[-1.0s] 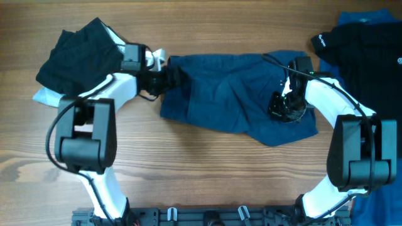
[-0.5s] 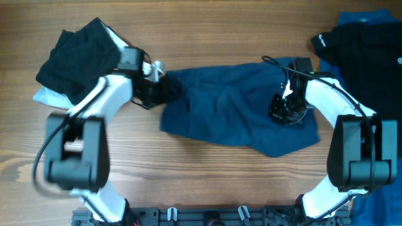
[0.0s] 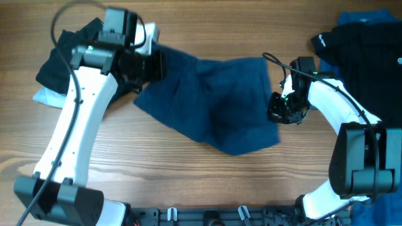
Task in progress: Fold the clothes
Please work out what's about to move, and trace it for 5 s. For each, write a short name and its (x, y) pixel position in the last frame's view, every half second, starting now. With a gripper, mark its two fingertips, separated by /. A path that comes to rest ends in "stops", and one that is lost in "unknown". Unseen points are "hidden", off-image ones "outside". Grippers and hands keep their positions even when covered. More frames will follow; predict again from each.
dark blue shorts: (212, 100) (210, 95) (221, 99) (223, 100) (201, 87) (138, 62) (98, 67) stops
robot's left gripper: (165, 71)/(166, 71) (223, 67)/(226, 67) (195, 72)/(213, 71) (179, 100)/(205, 95) (211, 96)/(212, 96) (103, 49)/(103, 49) (52, 91)/(70, 71) (92, 85)/(132, 90) (93, 90)/(133, 96) stops
robot's right gripper: (269, 119)/(269, 119) (270, 121)/(270, 121) (266, 117)/(267, 117) (246, 112)/(247, 112) (249, 126)/(250, 126) (256, 101)/(257, 102) (251, 101)/(253, 102) (246, 87)/(271, 73) (246, 85)/(269, 87) (255, 98)/(255, 99) (252, 101)/(252, 101)

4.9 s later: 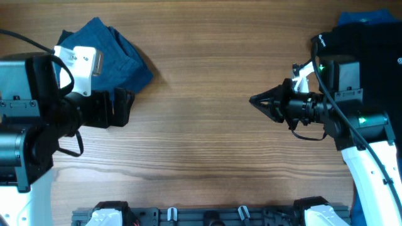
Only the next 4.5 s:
robot's left gripper: (92, 90)/(133, 96) (92, 90)/(133, 96) (92, 90)/(133, 96) (91, 90)/(132, 96) (91, 90)/(132, 96) (90, 70)/(132, 77) (96, 91)/(136, 99) (104, 113)/(140, 118) (114, 118)/(147, 122) (114, 118)/(147, 122)
robot's right gripper: (251, 101)/(251, 101) (288, 85)/(304, 107) (321, 114)/(357, 117) (295, 115)/(313, 126) (305, 113)/(303, 128) (318, 113)/(292, 127) stops

